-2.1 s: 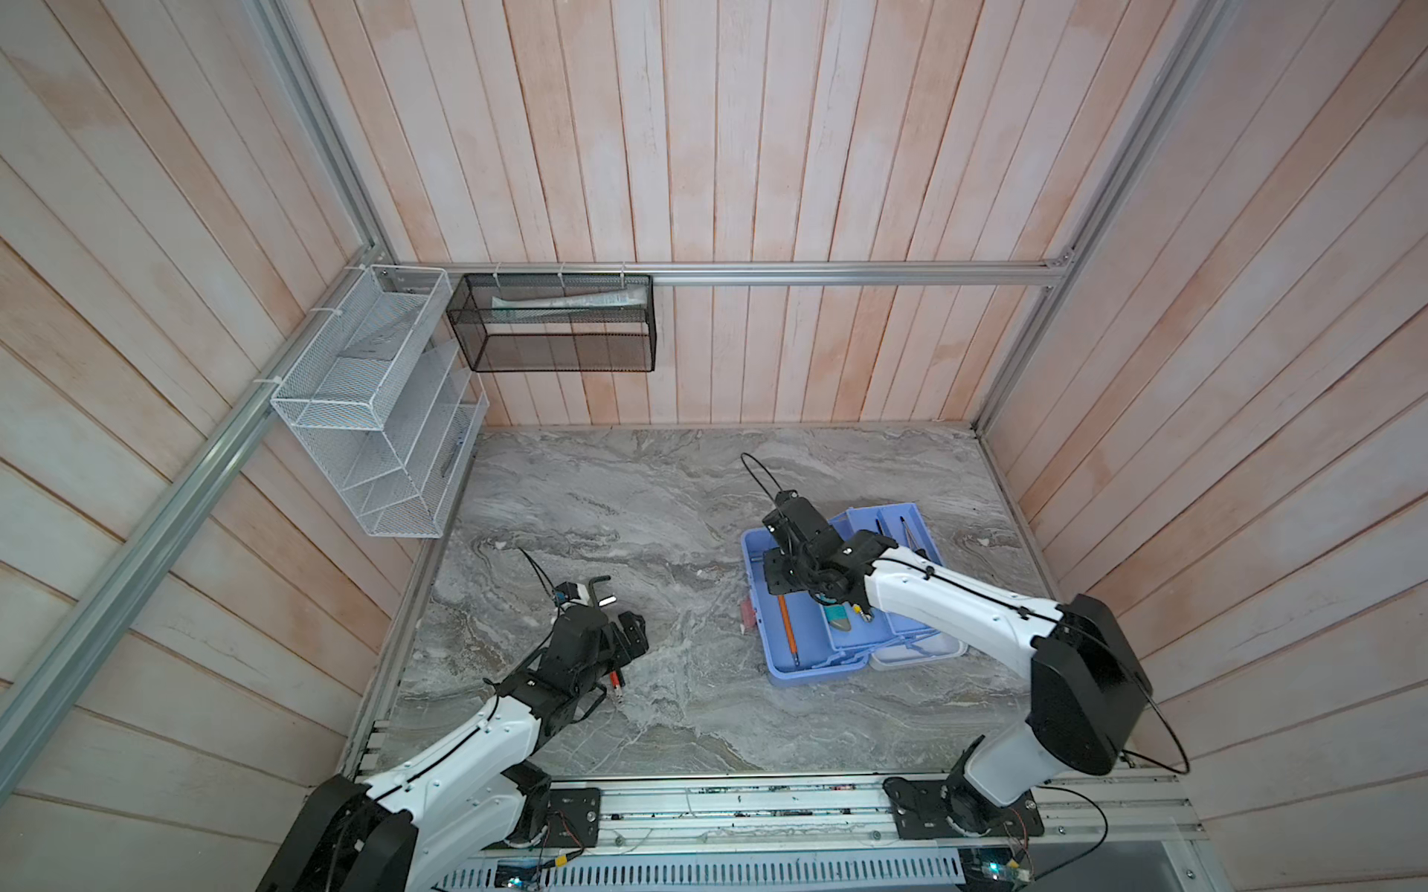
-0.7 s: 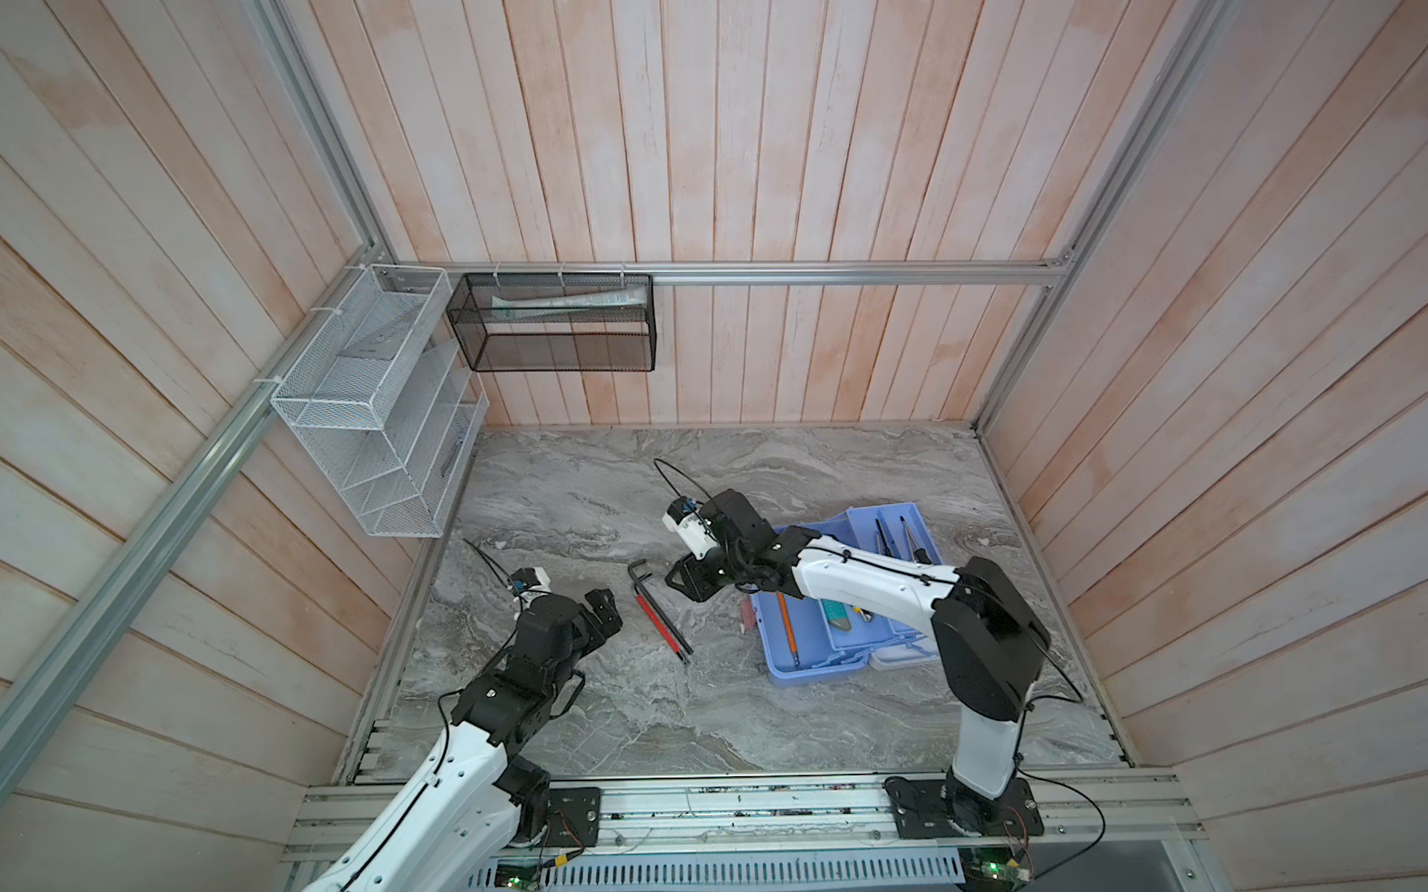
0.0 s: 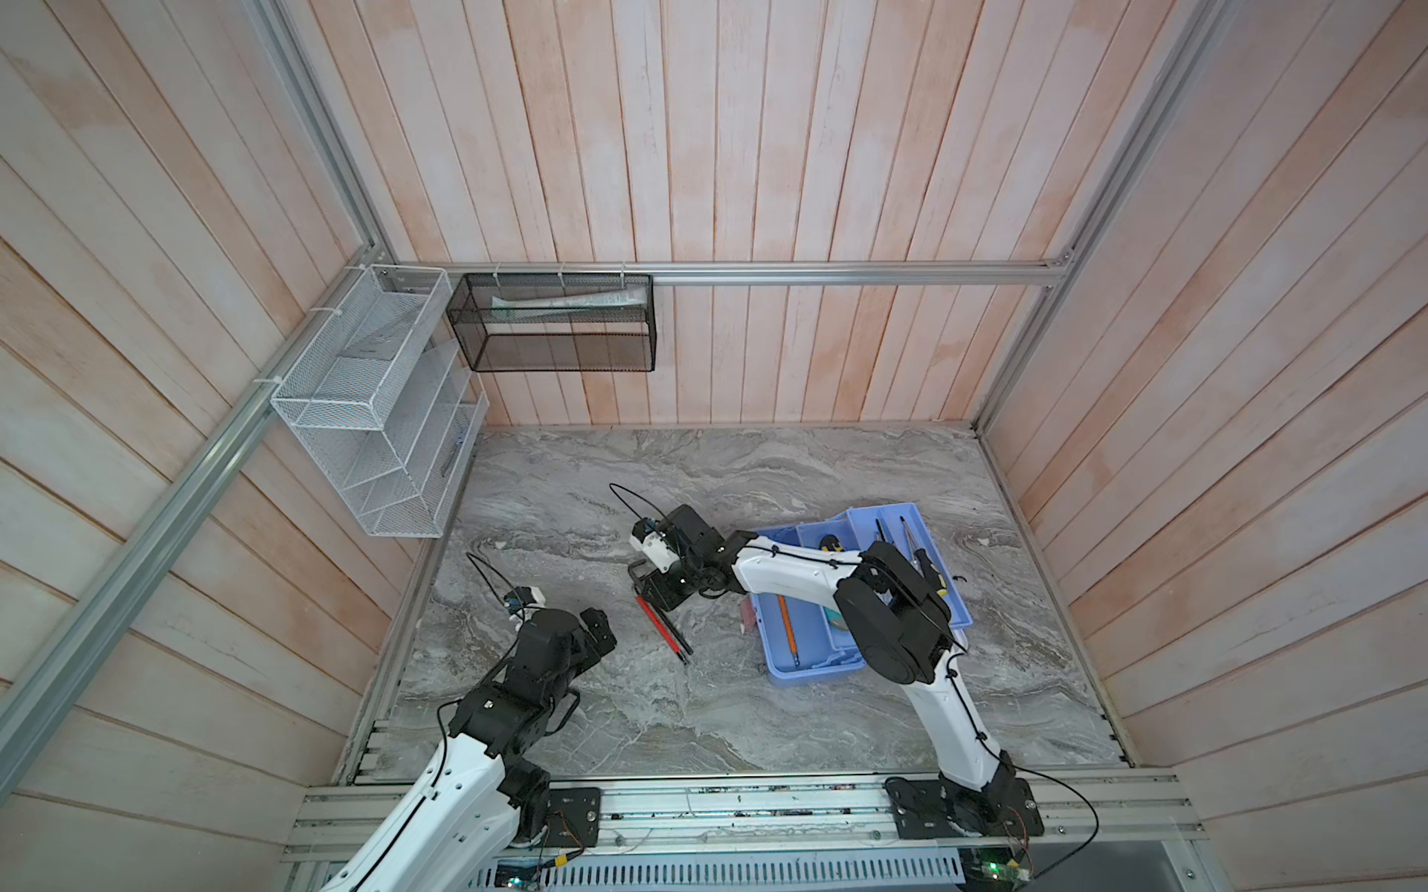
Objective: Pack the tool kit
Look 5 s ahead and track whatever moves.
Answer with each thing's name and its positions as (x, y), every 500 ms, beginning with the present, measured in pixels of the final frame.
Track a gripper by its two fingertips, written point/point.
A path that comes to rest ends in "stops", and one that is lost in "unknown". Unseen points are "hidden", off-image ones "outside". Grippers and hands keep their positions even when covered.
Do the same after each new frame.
black hex key: (658, 607) (661, 605) (668, 601) (693, 599) (765, 596) (776, 616) stops
robot's right gripper: (642, 597)/(652, 589) (641, 597)/(645, 594) (644, 591)/(645, 590) (660, 568)/(661, 567) (749, 548)/(751, 547) (767, 581)/(769, 580) (758, 587)/(774, 585) (722, 562)/(740, 556) (649, 624)/(662, 613) (643, 621)/(651, 615) (654, 613)/(656, 612)

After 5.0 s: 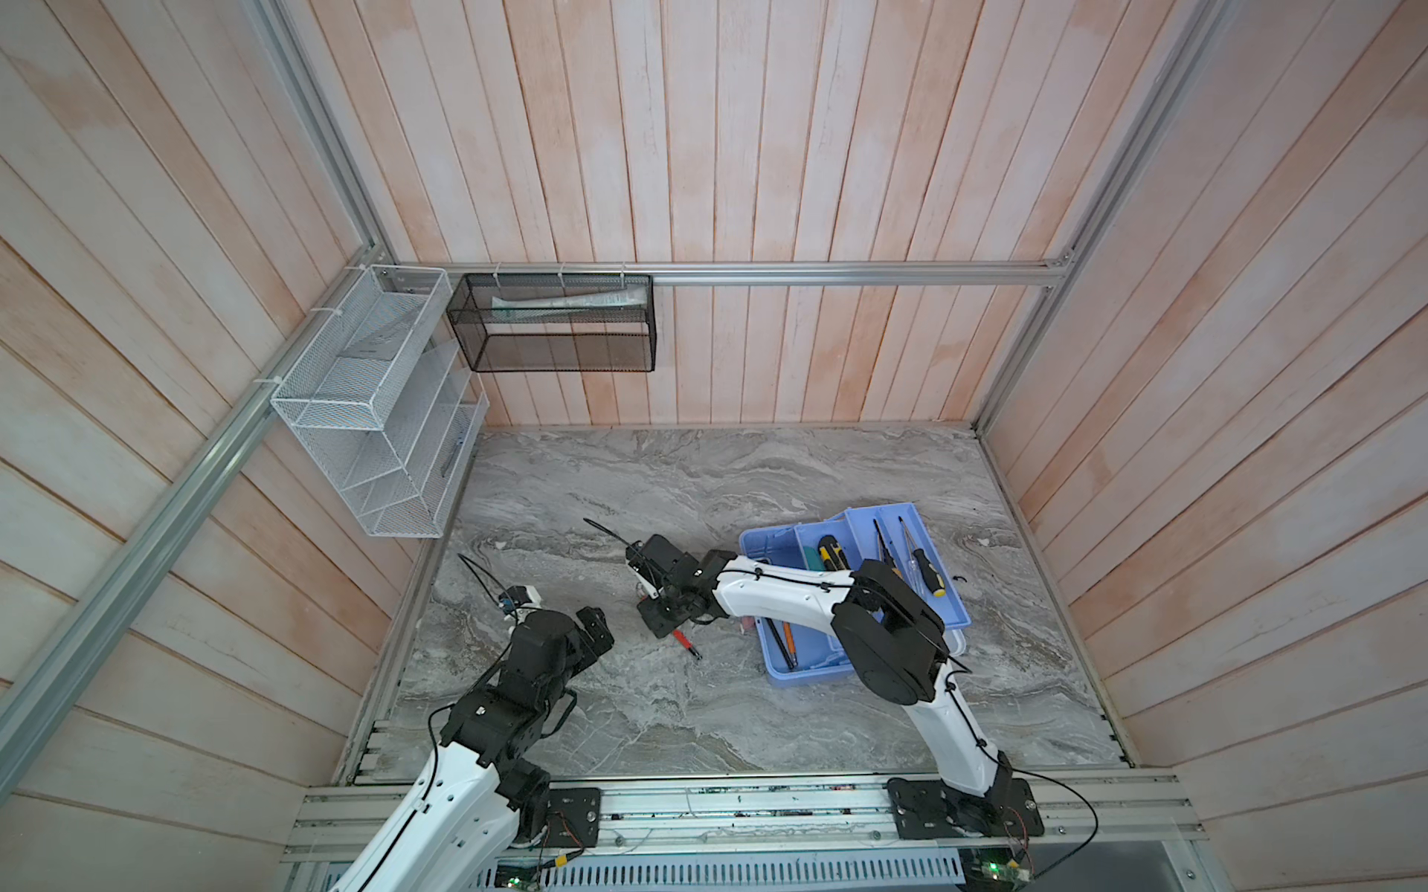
blue toolbox with white lid: (852, 593) (852, 593) (852, 593) (852, 593) (852, 593) (852, 593) (840, 595) (793, 605) stops
black hex key: (772, 627) (772, 627) (772, 627) (772, 627) (772, 627) (772, 627) (759, 623) (714, 616) stops
red hex key: (667, 620) (734, 566) (764, 594) (783, 607) (788, 604) (788, 604) (775, 603) (738, 602) stops
orange hex key: (785, 615) (785, 615) (785, 615) (785, 615) (785, 615) (785, 615) (771, 612) (729, 613) stops
teal utility knife: (828, 589) (828, 589) (828, 589) (828, 589) (828, 589) (828, 589) (813, 591) (768, 597) (761, 598) stops
black and yellow utility knife: (843, 578) (843, 578) (843, 578) (843, 578) (843, 578) (843, 578) (831, 579) (790, 589) (783, 591) stops
yellow-handled screwdriver: (890, 562) (890, 562) (890, 562) (890, 562) (890, 562) (890, 562) (879, 567) (837, 582) (830, 584) (830, 584) (818, 578)
black-handled screwdriver: (921, 557) (921, 557) (921, 557) (921, 557) (921, 557) hidden (913, 566) (871, 584) (864, 586) (864, 586) (852, 581)
robot's left gripper: (553, 644)/(600, 613) (572, 637)/(618, 610) (594, 626)/(640, 606) (614, 617)/(661, 602) (646, 607)/(694, 596) (717, 585)/(767, 583) (708, 596)/(758, 597) (641, 593)/(692, 588) (638, 592)/(677, 586) (680, 591)/(685, 590) (680, 597)/(684, 596)
robot's right gripper: (654, 613)/(656, 612) (726, 553)/(728, 552) (784, 574)/(786, 573) (790, 580)/(790, 580) (782, 546)/(795, 544) (864, 509)/(885, 512) (882, 516)/(902, 520) (891, 526)/(905, 531) (882, 592)/(884, 593) (873, 596)/(873, 596) (870, 594)/(870, 594)

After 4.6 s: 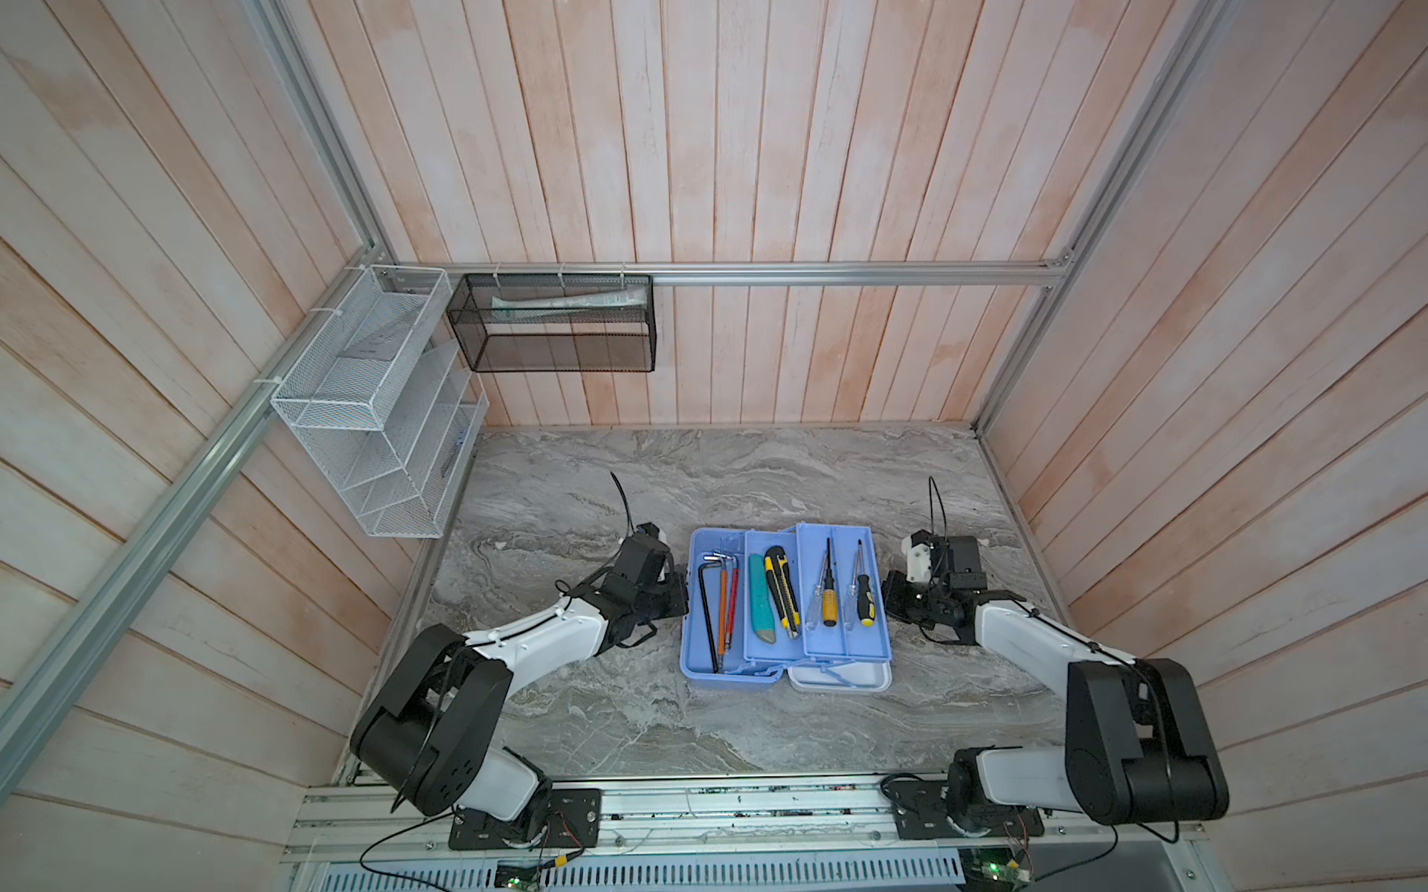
blue toolbox with white lid: (785, 607) (784, 603) (783, 598) (771, 593) (756, 591) (745, 595) stops
teal utility knife: (761, 598) (753, 595) (743, 592) (723, 590) hidden hidden hidden hidden hidden hidden hidden
yellow-handled screwdriver: (830, 584) (817, 578) (798, 571) (766, 570) (744, 572) hidden hidden hidden hidden hidden hidden
black-handled screwdriver: (864, 586) (850, 580) (833, 573) (801, 572) (777, 574) hidden hidden hidden hidden hidden hidden
robot's left gripper: (681, 591)/(685, 590) (680, 597)/(684, 597) (680, 597)/(684, 597) (679, 598)/(683, 597) (681, 600)/(684, 599) (680, 600)/(683, 600) (661, 593)/(663, 592) (656, 597)/(657, 596) (654, 594)/(655, 594) (651, 593)/(655, 592) (686, 608)/(696, 608)
robot's right gripper: (872, 595)/(872, 596) (870, 592)/(871, 592) (872, 570)/(872, 570) (844, 550)/(844, 550) (779, 548)/(779, 547) (715, 533)/(716, 533) (676, 537)/(676, 537) (738, 539)/(738, 539) (720, 555)/(721, 555) (686, 552)/(686, 552) (739, 521)/(750, 517)

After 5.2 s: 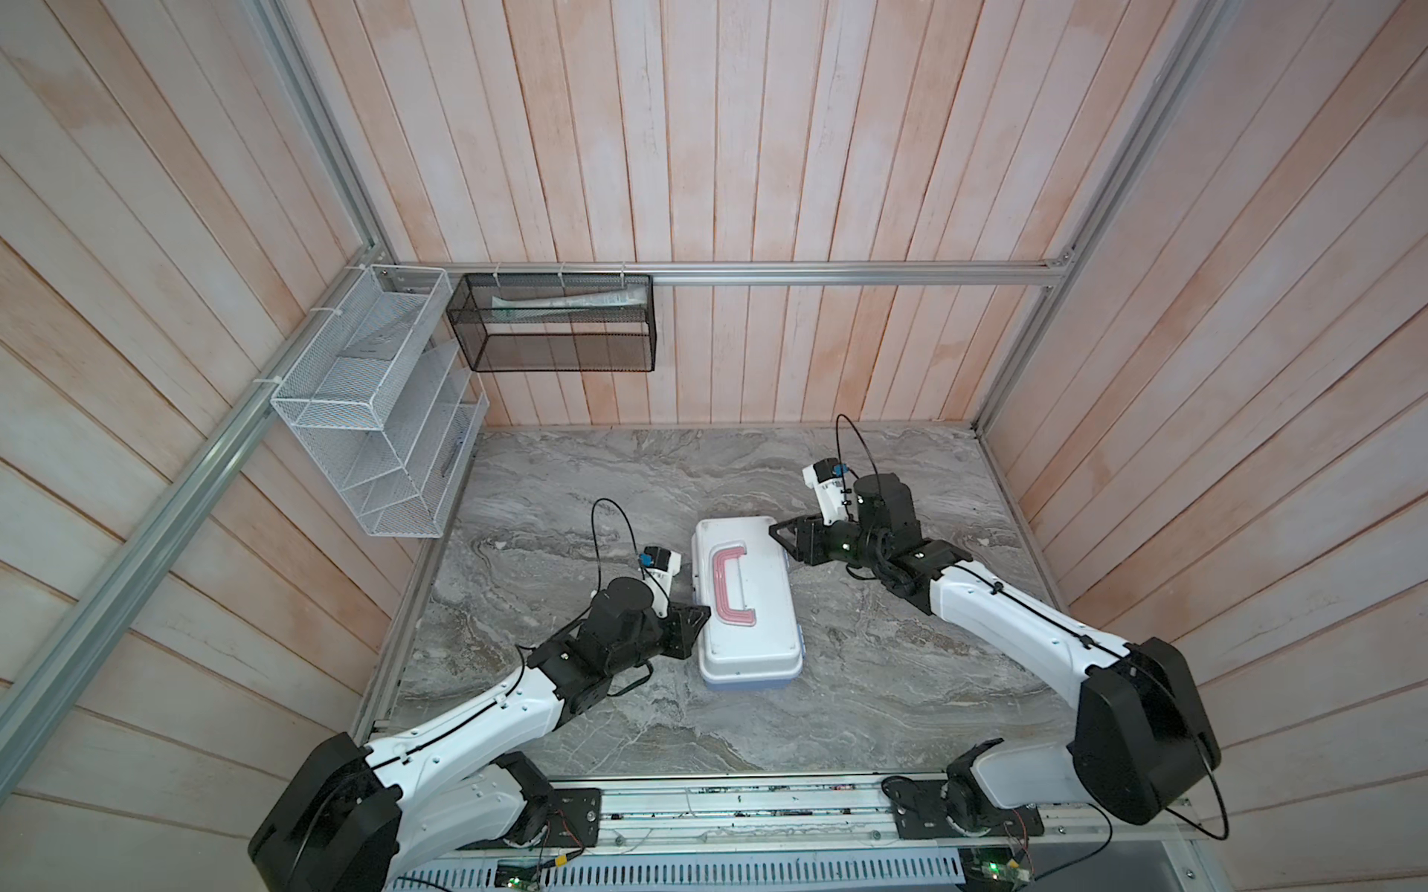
robot's left gripper: (702, 612)/(710, 613) (701, 615)/(745, 626) (673, 634)/(722, 649) (686, 638)/(732, 658) (675, 622)/(724, 639) (662, 623)/(711, 636) (681, 612)/(710, 615) (692, 611)/(712, 608) (701, 615)/(711, 613) stops
robot's right gripper: (770, 530)/(786, 527) (784, 545)/(801, 541) (781, 553)/(798, 548) (782, 565)/(798, 560) stops

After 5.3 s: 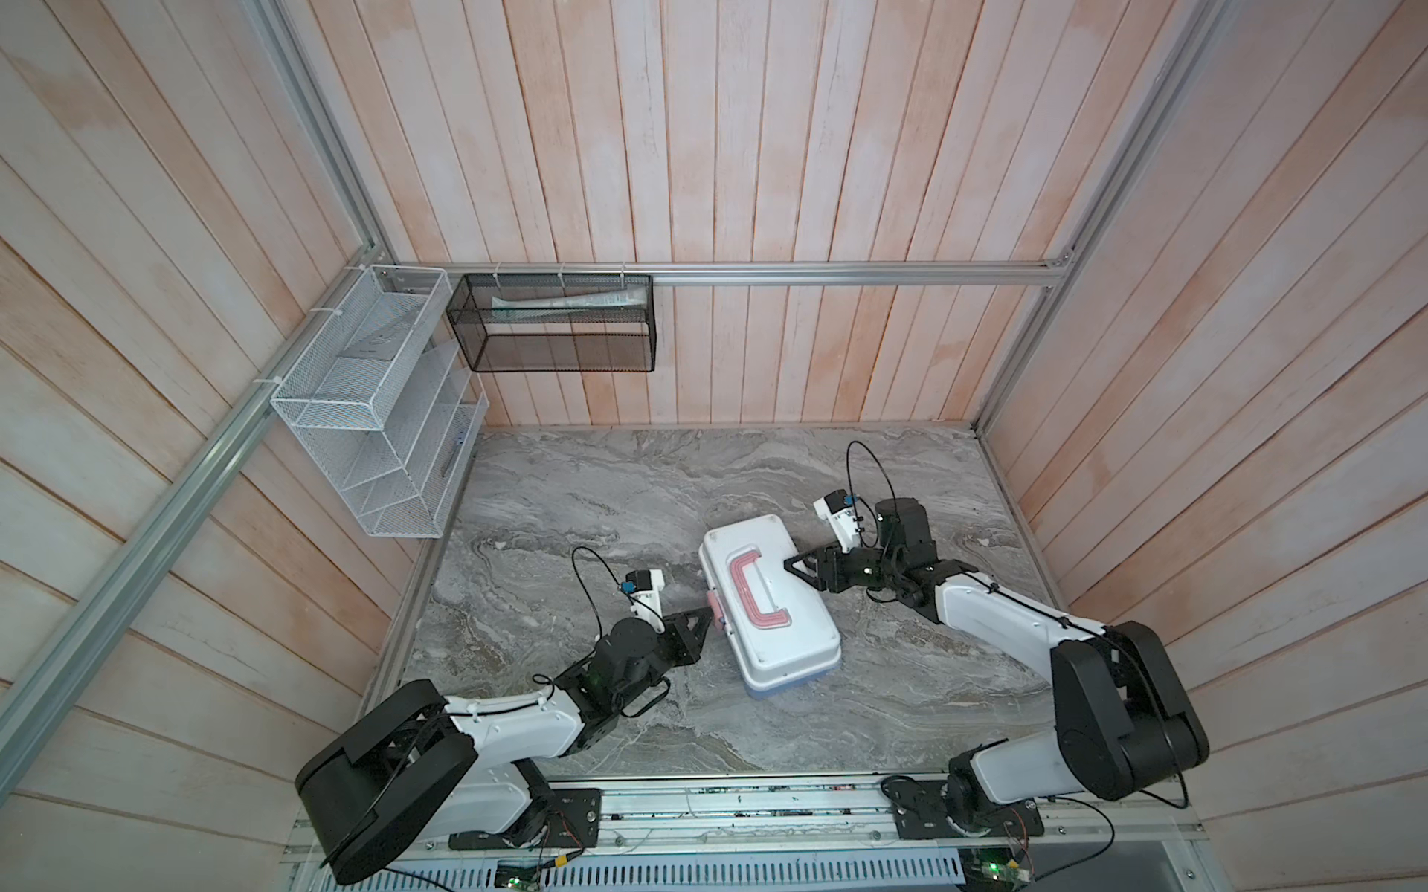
robot's left gripper: (706, 612)/(711, 611) (708, 610)/(713, 609) (712, 610)/(717, 609) (716, 615)/(722, 614) (714, 618)/(720, 617) (719, 615)/(725, 613) (699, 600)/(705, 599) (704, 619)/(705, 619) (717, 623)/(718, 623) (619, 559)/(656, 551) (509, 561)/(562, 548)
robot's right gripper: (785, 565)/(798, 561) (785, 565)/(797, 560) (785, 564)/(797, 560) (785, 563)/(796, 559) (784, 563)/(796, 559) (784, 562)/(796, 558) (784, 562)/(796, 558) (786, 560)/(796, 556) (787, 560)/(796, 556) (847, 528)/(869, 528) (929, 549)/(960, 556)

